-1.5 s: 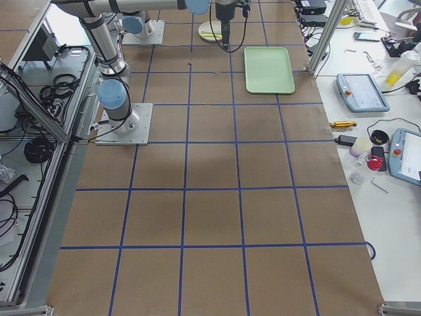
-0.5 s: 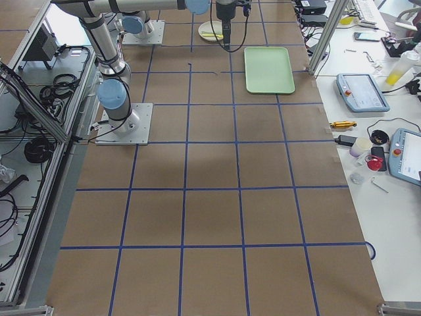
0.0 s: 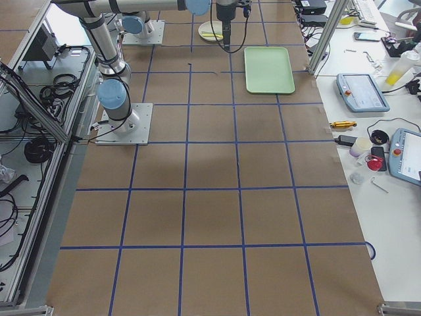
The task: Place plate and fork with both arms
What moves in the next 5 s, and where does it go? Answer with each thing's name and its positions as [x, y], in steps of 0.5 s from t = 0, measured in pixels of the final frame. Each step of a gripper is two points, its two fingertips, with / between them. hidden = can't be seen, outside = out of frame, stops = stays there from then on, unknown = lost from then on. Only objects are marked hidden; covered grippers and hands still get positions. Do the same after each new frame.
white round plate: [213, 31] [213, 31] [213, 31] [213, 31] [213, 31] [214, 30] [214, 30] [218, 27] [224, 22] [237, 28] [250, 36]
yellow plastic fork: [213, 36] [213, 36] [213, 36] [213, 36] [213, 35] [214, 35] [214, 34] [217, 31] [224, 26] [236, 32] [249, 41]
pale green spoon: [211, 32] [211, 32] [211, 32] [211, 32] [211, 32] [212, 32] [212, 31] [216, 28] [223, 23] [235, 29] [248, 37]
robot's left gripper: outside outside outside outside [218, 6]/[219, 13] [213, 14]/[214, 20] [213, 17]/[213, 20] [214, 15]/[214, 16] [221, 9]/[221, 10] [233, 13]/[233, 13] [248, 23]/[248, 23]

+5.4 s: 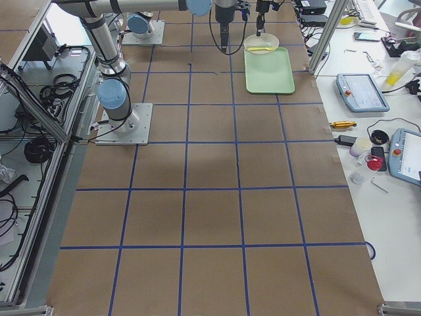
white round plate: [261, 43] [266, 52] [270, 61] [269, 65] stops
yellow plastic fork: [261, 49] [265, 58] [269, 66] [269, 70] stops
pale green spoon: [259, 45] [263, 54] [267, 63] [266, 66] stops
robot's left gripper: [259, 34]/[259, 34] [264, 44]/[264, 45] [265, 52]/[266, 52] [265, 55]/[265, 55] [265, 56]/[265, 56] [265, 47]/[268, 50] [255, 24]/[258, 28] outside outside outside outside
robot's right gripper: [224, 40]/[223, 52] [224, 40]/[223, 52] [224, 40]/[223, 52] [224, 39]/[223, 52] [224, 39]/[223, 52] [224, 39]/[224, 52] [224, 39]/[224, 52] [224, 40]/[223, 52] [224, 40]/[224, 52] [225, 39]/[225, 52] [235, 43]/[235, 56]

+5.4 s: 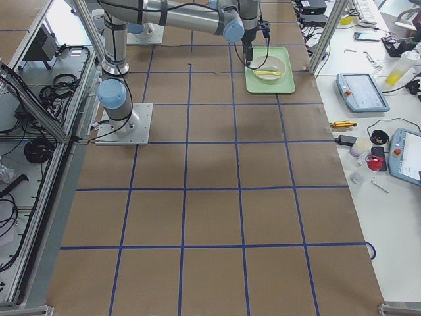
robot's right gripper: [245, 53]/[247, 65] [258, 57]/[261, 69] [267, 62]/[268, 74] [270, 63]/[269, 74] [268, 64]/[268, 71] [268, 65]/[267, 72] [267, 67]/[267, 74] [267, 68]/[267, 74] [267, 68]/[267, 74] [266, 70]/[266, 75] [265, 71]/[265, 76]

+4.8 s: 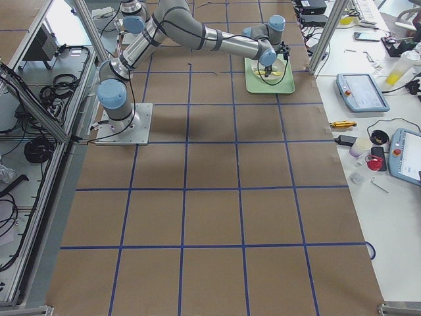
yellow plastic fork: [268, 73] [269, 72] [270, 72] [270, 75] [271, 78] [270, 82] [268, 86] stops
robot's right gripper: [266, 70]/[266, 76] [265, 72]/[265, 75] [267, 70]/[267, 72] [271, 67]/[271, 69] [269, 78]/[269, 81] [267, 82]/[267, 85] [265, 84]/[265, 87] [266, 78]/[268, 87] [258, 68]/[261, 81] [240, 58]/[243, 73] [229, 44]/[231, 59]

